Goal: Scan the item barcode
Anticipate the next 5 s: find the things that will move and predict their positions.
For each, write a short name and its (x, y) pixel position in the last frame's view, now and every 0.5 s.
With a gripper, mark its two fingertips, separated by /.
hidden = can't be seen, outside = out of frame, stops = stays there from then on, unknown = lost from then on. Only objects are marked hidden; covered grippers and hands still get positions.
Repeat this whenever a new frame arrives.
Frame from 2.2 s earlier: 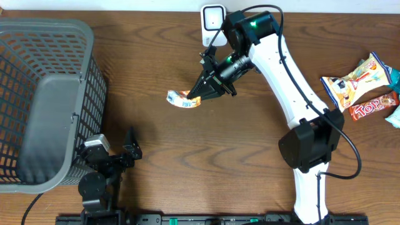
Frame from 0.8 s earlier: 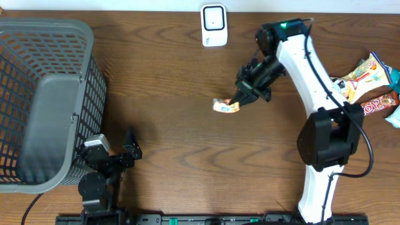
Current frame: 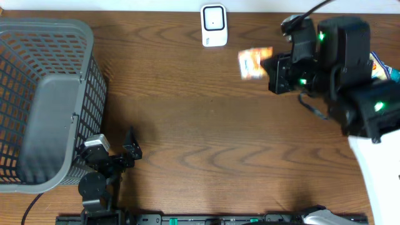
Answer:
small orange and white packet: (256, 63) (251, 30) (233, 16) (212, 4) (210, 6) (251, 2) hidden (377, 121) (379, 126) stops
robot's right gripper: (265, 60)/(265, 60) (257, 32)/(257, 32) (232, 25)/(232, 25) (215, 2)/(215, 2) (216, 8)/(216, 8) outside (381, 55)/(381, 55) (391, 118)/(391, 118) (371, 76)/outside (382, 56)/outside (376, 69)/outside

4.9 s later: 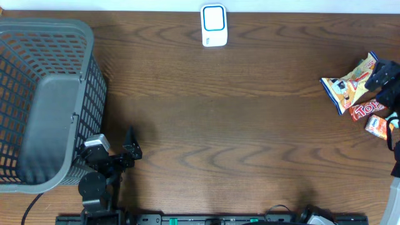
robot's right gripper: (381, 62)/outside (361, 98)/outside (351, 121)/(399, 131) (314, 112)/(355, 111) (293, 118)/(328, 113) (301, 125)/(339, 116) (303, 126)/(337, 117) (301, 119)/(333, 119) (296, 125)/(329, 129) stops

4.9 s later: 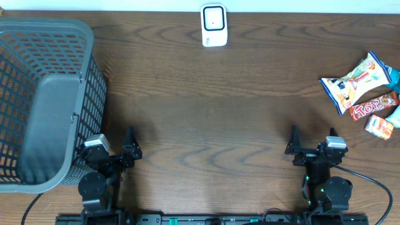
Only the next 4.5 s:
robot's left gripper: (100, 132)/(131, 127) (100, 132)/(131, 127) (100, 132)/(131, 127) (115, 126)/(149, 131) (115, 125)/(149, 131) (113, 126)/(147, 130) (113, 126)/(146, 130) stops

